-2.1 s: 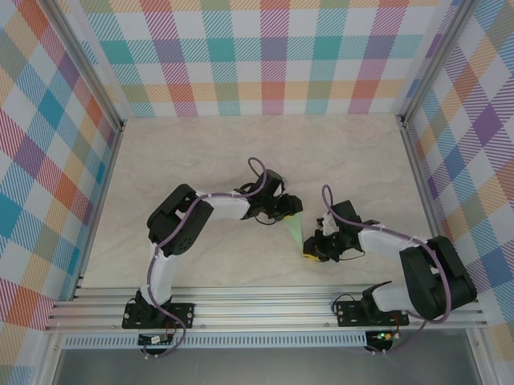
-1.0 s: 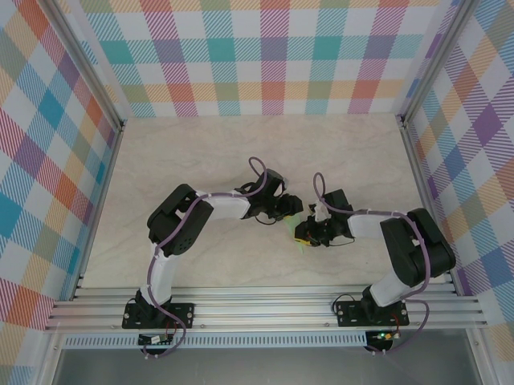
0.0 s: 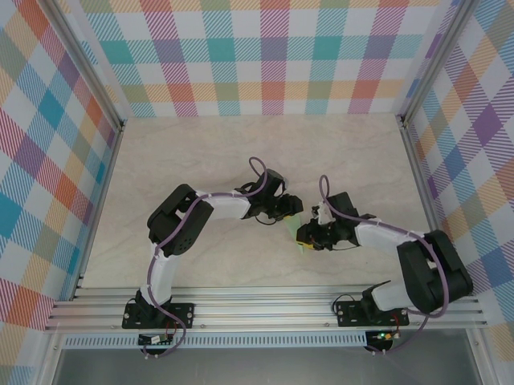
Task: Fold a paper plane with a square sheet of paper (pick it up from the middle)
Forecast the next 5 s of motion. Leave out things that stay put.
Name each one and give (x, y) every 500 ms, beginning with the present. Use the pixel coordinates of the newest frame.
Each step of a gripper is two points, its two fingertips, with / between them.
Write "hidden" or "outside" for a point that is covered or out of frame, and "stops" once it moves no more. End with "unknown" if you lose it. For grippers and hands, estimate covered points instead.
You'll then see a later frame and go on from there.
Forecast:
robot's left gripper: (293, 213)/(301, 210) (293, 214)/(302, 210) (291, 219)/(303, 215) (294, 224)/(305, 219) (289, 217)/(299, 213) (280, 206)/(291, 202) (268, 200)/(279, 195) (286, 213)/(297, 209) (288, 221)/(299, 217) stops

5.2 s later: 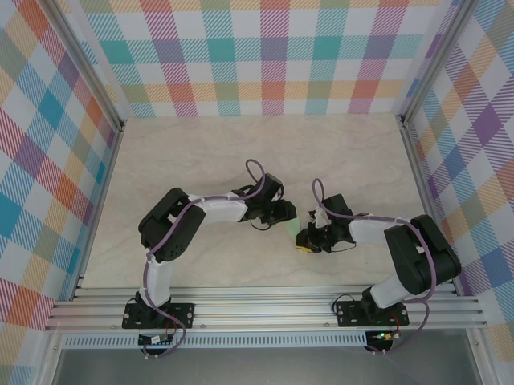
robot's left gripper: (284, 218)/(293, 215) (278, 208)/(287, 205) (274, 200)/(284, 197) (266, 204)/(278, 199) (286, 217)/(296, 214) (286, 219)/(298, 215) (284, 221)/(291, 219) (279, 223)/(280, 223) (276, 226)/(277, 226) stops
robot's right gripper: (295, 246)/(297, 247) (296, 245)/(298, 247) (296, 246)/(299, 247) (295, 243)/(298, 245) (294, 240)/(299, 242) (309, 236)/(318, 239) (308, 232)/(318, 236) (300, 228)/(310, 233) (294, 227)/(305, 232) (289, 227)/(299, 232) (287, 231)/(295, 233)

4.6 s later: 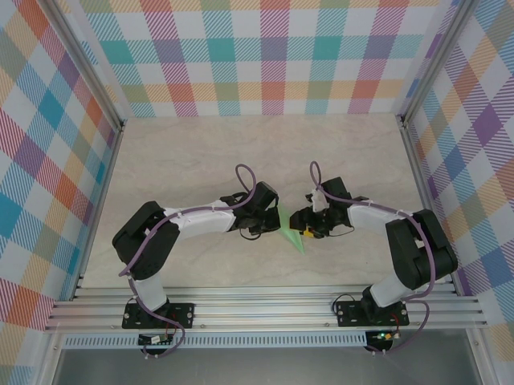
green paper plane: (287, 223) (287, 223) (288, 223) (289, 221) (287, 199) (277, 193) stops
robot's left gripper: (276, 226)/(277, 226) (276, 226)/(277, 226) (276, 226)/(277, 226) (269, 230)/(276, 228) (234, 221)/(247, 216) (219, 226)/(234, 219) (218, 226)/(233, 219) (215, 226)/(231, 219) (194, 217)/(220, 209) (157, 212)/(188, 201) (150, 215)/(180, 204)
robot's right gripper: (288, 228)/(298, 232) (287, 231)/(295, 233) (287, 235)/(292, 235) (292, 235)/(293, 235) (289, 205)/(290, 205) (275, 202)/(277, 202) (273, 205)/(278, 204) (273, 187)/(286, 186) (326, 175)/(357, 177) (347, 206)/(376, 208) (341, 189)/(369, 190)

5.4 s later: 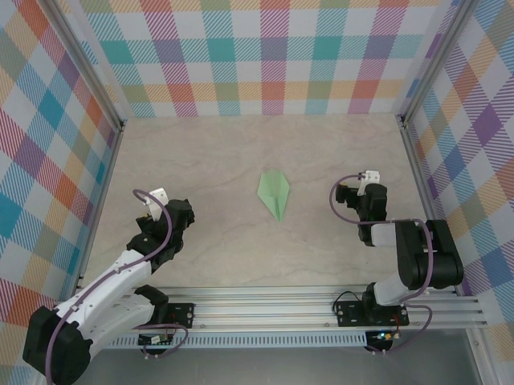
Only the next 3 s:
robot's left gripper: (149, 214)/(179, 203) (143, 205)/(173, 195) (157, 195)/(184, 190) (162, 194)/(189, 191) stops

